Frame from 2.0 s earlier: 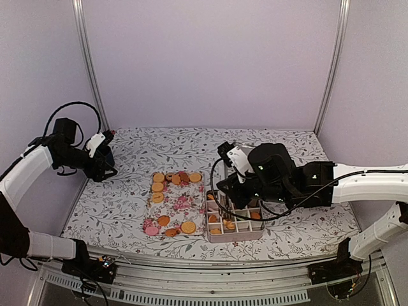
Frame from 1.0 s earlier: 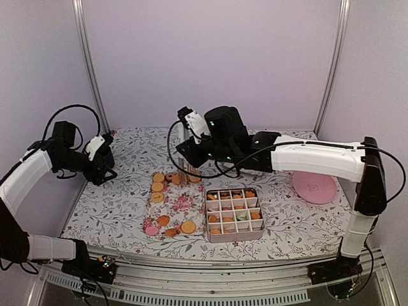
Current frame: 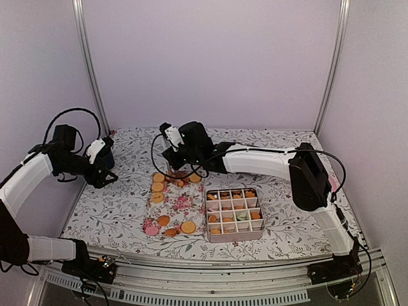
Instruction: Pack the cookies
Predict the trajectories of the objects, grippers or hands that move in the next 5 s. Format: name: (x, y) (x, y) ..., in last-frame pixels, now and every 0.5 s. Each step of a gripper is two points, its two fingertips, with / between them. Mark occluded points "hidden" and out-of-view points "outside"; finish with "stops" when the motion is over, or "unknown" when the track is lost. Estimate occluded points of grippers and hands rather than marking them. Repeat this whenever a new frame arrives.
white-handled metal tongs: (171, 158) (174, 152) (200, 155) (228, 176) (232, 182) (237, 188) (235, 189) (220, 167) (190, 158) (187, 163) (185, 167)
small orange shaped cookie: (179, 182) (185, 179) (207, 186) (234, 211) (240, 215) (246, 220) (243, 229) stops
robot's right gripper: (165, 154)/(171, 150) (170, 148)/(175, 145) (198, 149)/(203, 146) (224, 177)/(229, 174) (231, 186)/(235, 183) (232, 186)/(236, 182) (230, 186)/(236, 181) (222, 170)/(229, 164) (180, 157)/(190, 150) (175, 155)/(185, 148) (182, 161)/(186, 158)

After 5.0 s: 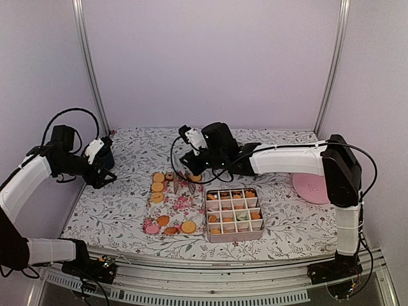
white-handled metal tongs: (185, 167) (187, 165) (192, 164) (195, 165) (188, 158) (164, 146) (143, 135) (132, 125) (122, 121) (123, 121) (145, 149)
floral tray: (175, 203) (175, 203) (175, 203) (176, 204) (186, 209) (189, 211) stops
divided cookie tin: (234, 214) (234, 214) (234, 214) (234, 214) (247, 211) (251, 210) stops
small orange shaped cookie: (243, 230) (243, 230) (243, 230) (244, 230) (260, 224) (265, 222) stops
round pink cookie: (152, 229) (152, 229) (152, 229) (154, 232) (172, 241) (177, 244) stops
dark orange cookie: (163, 221) (163, 221) (163, 221) (164, 222) (179, 229) (184, 231) stops
dark orange cookie: (171, 230) (171, 230) (171, 230) (173, 231) (190, 236) (195, 237) stops
round golden cookie: (188, 227) (188, 227) (188, 227) (191, 228) (208, 230) (213, 231) stops
round golden cookie: (159, 178) (159, 178) (159, 178) (158, 179) (160, 188) stops
round golden cookie: (157, 187) (157, 187) (157, 187) (157, 189) (162, 198) stops
round golden cookie: (157, 198) (157, 198) (157, 198) (157, 199) (165, 208) (168, 210) stops
chocolate ring cookie: (170, 177) (170, 177) (170, 177) (169, 179) (172, 185) stops
reddish-brown cookie: (182, 177) (182, 177) (182, 178) (181, 179) (184, 184) stops
robot's left gripper: (105, 165)/(116, 178) (110, 168)/(120, 180) (113, 171)/(123, 184) (113, 171)/(122, 184) (113, 171)/(123, 183) (118, 158)/(126, 170) (130, 145)/(127, 151) (131, 154)/(123, 156) (132, 156)/(127, 157) (135, 151)/(135, 151) (143, 187)/(143, 187)
robot's right gripper: (181, 160)/(185, 157) (177, 163)/(185, 158) (194, 168)/(202, 166) (199, 174)/(202, 173) (201, 172)/(202, 172) (182, 153)/(183, 153) (152, 134)/(153, 134) (142, 133)/(143, 133) (133, 138)/(134, 138) (133, 143)/(142, 139) (166, 143)/(168, 135)

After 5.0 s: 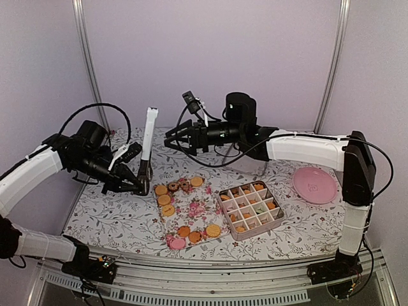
white-handled metal tongs: (147, 151) (156, 163) (158, 167) (156, 166) (156, 166) (164, 173) (176, 185) (175, 211) (177, 215) stops
robot's left gripper: (143, 188)/(143, 188) (144, 202)/(144, 202) (141, 202)/(141, 202) (139, 199)/(139, 199) (138, 200)/(138, 200) (140, 183)/(140, 200) (129, 185)/(131, 202) (128, 187)/(131, 204) stops
robot's right gripper: (165, 144)/(167, 136) (160, 152)/(160, 142) (154, 156)/(156, 150) (150, 163)/(152, 157) (148, 167)/(149, 162) (155, 172)/(159, 167) (169, 186)/(173, 181) (168, 216)/(172, 208) (169, 222)/(173, 212) (170, 227)/(174, 214) (169, 226)/(173, 213)

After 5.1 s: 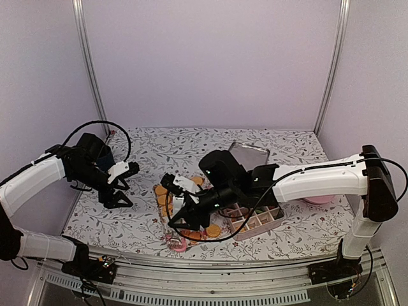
white-handled metal tongs: (177, 217) (177, 218) (178, 217) (178, 215) (176, 214) (173, 215) (175, 214) (177, 207) (177, 205) (174, 207) (179, 206)
round pink cookie: (179, 246) (179, 245) (178, 243) (178, 242) (178, 242) (178, 242) (179, 236) (183, 224) (188, 216) stops
dark orange cookie: (184, 231) (184, 231) (184, 229) (184, 229) (184, 229) (184, 230) (185, 225) (187, 218) hidden (196, 210) hidden
robot's right gripper: (169, 226)/(173, 214) (170, 229)/(174, 217) (171, 226)/(174, 217) (171, 218)/(175, 210) (170, 216)/(175, 208) (165, 218)/(172, 207) (168, 223)/(174, 211) (175, 207)/(183, 195) (166, 210)/(173, 197) (162, 208)/(169, 197) (172, 209)/(180, 198)

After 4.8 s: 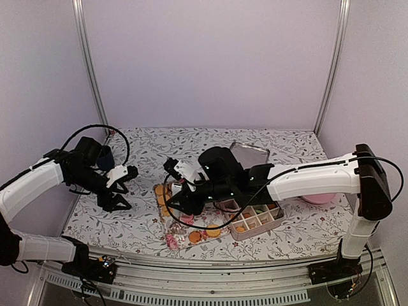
white-handled metal tongs: (177, 207) (183, 204) (185, 203) (193, 187) (197, 190) (194, 195) (186, 198) (184, 199) (188, 196) (191, 194) (192, 190)
round pink cookie: (187, 217) (188, 213) (189, 212) (189, 212) (189, 212) (189, 212) (190, 211) stops
robot's right gripper: (168, 204)/(175, 194) (173, 208)/(180, 198) (175, 204)/(181, 196) (181, 187)/(188, 180) (187, 190)/(193, 183) (185, 194)/(191, 188) (176, 197)/(185, 188) (177, 196)/(186, 187) (179, 193)/(188, 184) (181, 195)/(189, 187) (182, 186)/(191, 178)

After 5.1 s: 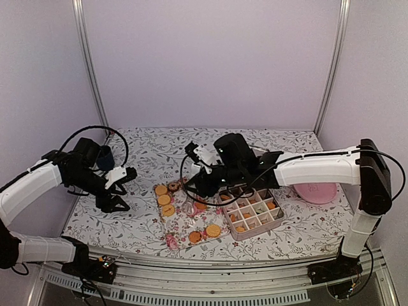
white-handled metal tongs: (192, 189) (190, 189) (189, 189) (215, 183) (248, 176) (244, 177) (219, 181) (204, 184) (204, 183) (205, 183) (208, 185)
round pink cookie: (191, 209) (191, 209) (193, 209) (206, 192) (220, 172) hidden hidden hidden hidden hidden hidden
dark orange cookie: (200, 205) (201, 205) (202, 205) (203, 204) (203, 204) (203, 204) (203, 204) (203, 204) (203, 203) (205, 204) (208, 206)
robot's right gripper: (185, 187)/(193, 179) (180, 190)/(187, 182) (182, 188)/(189, 181) (202, 167)/(210, 160) (254, 172)/(262, 167) (226, 163)/(234, 158) (197, 178)/(204, 173) (195, 182)/(204, 175) (194, 181)/(204, 174) (198, 180)/(207, 176) (200, 182)/(208, 177)

